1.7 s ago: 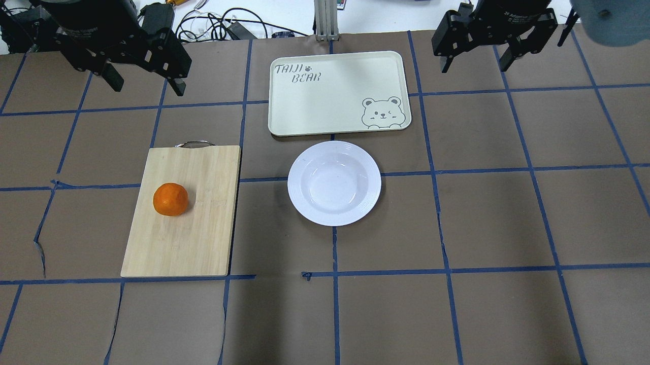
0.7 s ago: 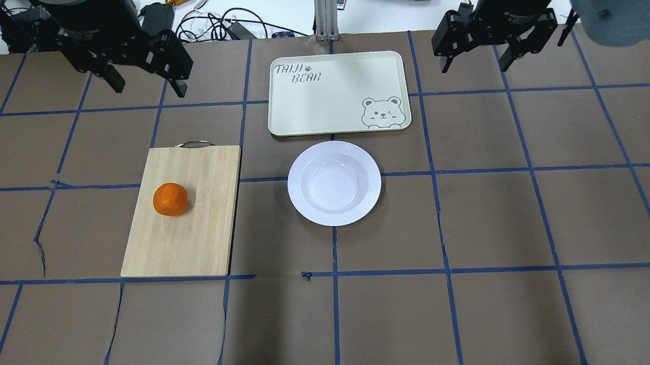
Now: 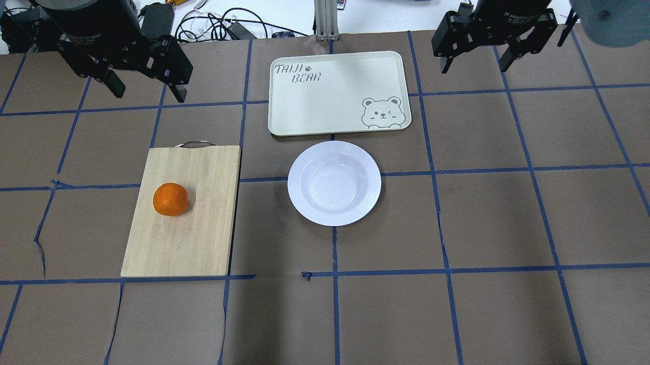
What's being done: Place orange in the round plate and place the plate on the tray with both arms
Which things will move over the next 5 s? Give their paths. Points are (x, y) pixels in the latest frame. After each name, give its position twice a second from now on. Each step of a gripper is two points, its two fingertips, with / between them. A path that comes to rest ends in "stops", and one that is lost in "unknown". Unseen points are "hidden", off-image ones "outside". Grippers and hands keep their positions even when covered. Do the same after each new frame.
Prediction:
orange: (171, 200) (171, 200) (171, 200) (170, 200) (169, 200) (183, 180) (248, 169) (309, 180) (335, 190) (341, 193) (341, 193)
robot's left gripper: (117, 81)/(176, 86) (115, 121)/(169, 123) (138, 168)/(183, 166) (142, 200)/(182, 197) (144, 204)/(176, 203) (160, 186)/(188, 185) (223, 166)/(251, 162) (295, 186)/(323, 180) (317, 195)/(345, 189) (305, 182)/(342, 175) (263, 141)/(307, 136)
robot's right gripper: (444, 69)/(498, 68) (444, 69)/(498, 69) (444, 70)/(498, 69) (445, 76)/(499, 76) (446, 77)/(500, 77) (446, 77)/(500, 77) (446, 78)/(500, 77) (445, 79)/(499, 78) (445, 79)/(499, 78) (445, 78)/(499, 78) (428, 78)/(478, 81)

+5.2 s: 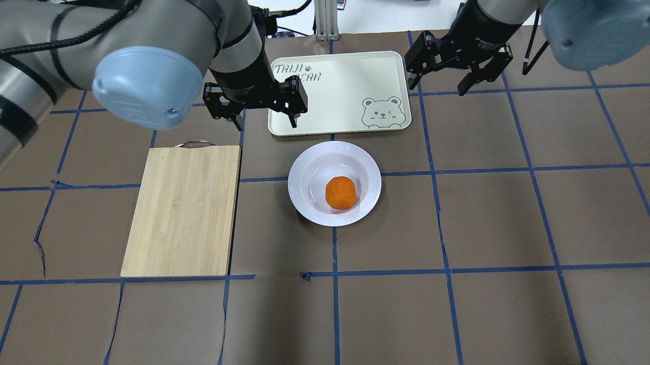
robot's left gripper: (242, 122)/(291, 118) (203, 108)/(257, 111) (152, 100)/(207, 102) (150, 94)/(205, 95) stops
robot's right gripper: (412, 85)/(458, 92) (385, 127)/(422, 135) (364, 158)/(395, 166) (354, 169)/(383, 178) (349, 179)/(377, 187) (346, 185)/(374, 192) (347, 181)/(373, 188) (353, 175)/(379, 182) (352, 179)/(376, 186) (350, 183)/(371, 189) (351, 187)/(366, 191)

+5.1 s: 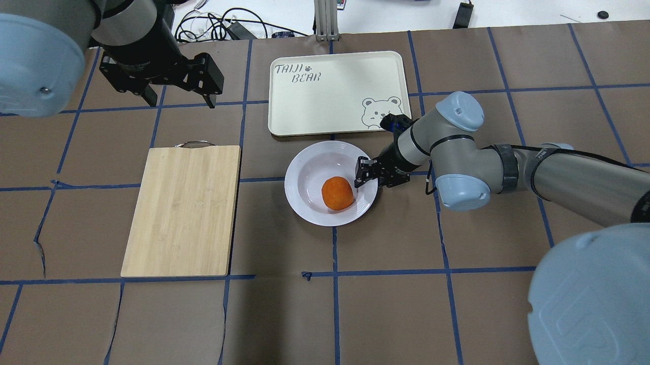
orange: (337, 193) (342, 192) (341, 185) (337, 158) (336, 117) (336, 99) (325, 96) (324, 85) (331, 74) (337, 75) (342, 76)
white round plate: (331, 184) (333, 183) (334, 176) (333, 148) (333, 107) (333, 90) stops
robot's right gripper: (352, 187)/(365, 191) (356, 189)/(361, 190) (358, 184)/(360, 185) (357, 151)/(359, 152) (356, 110)/(358, 111) (353, 95)/(355, 96) (355, 92)/(363, 96) (380, 70)/(408, 80) (422, 61)/(461, 65) (429, 74)/(481, 68) (437, 79)/(491, 70)

